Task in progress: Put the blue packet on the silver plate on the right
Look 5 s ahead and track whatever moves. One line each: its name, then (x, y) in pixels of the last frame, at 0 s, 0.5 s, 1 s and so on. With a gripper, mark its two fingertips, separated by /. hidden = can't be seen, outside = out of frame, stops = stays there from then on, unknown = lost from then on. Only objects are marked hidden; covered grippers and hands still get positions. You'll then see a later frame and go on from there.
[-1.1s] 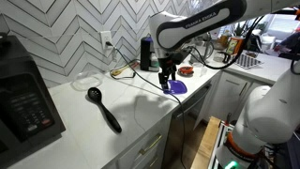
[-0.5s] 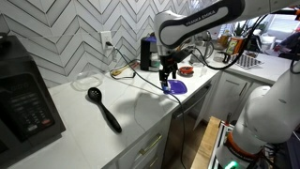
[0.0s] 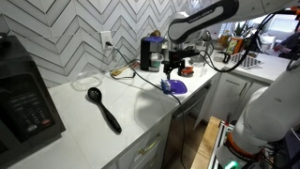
blue packet: (165, 86) (165, 86) (165, 86) (165, 86) (162, 86) (162, 84) (173, 66) (176, 64) (188, 61) (193, 58) hidden
gripper: (179, 76)/(169, 80) (175, 79)/(164, 80) (171, 82)/(161, 82) (169, 85)/(161, 84) (165, 87)/(162, 86) (163, 83)/(163, 83) (176, 65)/(176, 65) (176, 64)/(176, 64) (190, 60)/(189, 60) (194, 55)/(194, 55) (189, 60)/(189, 60)

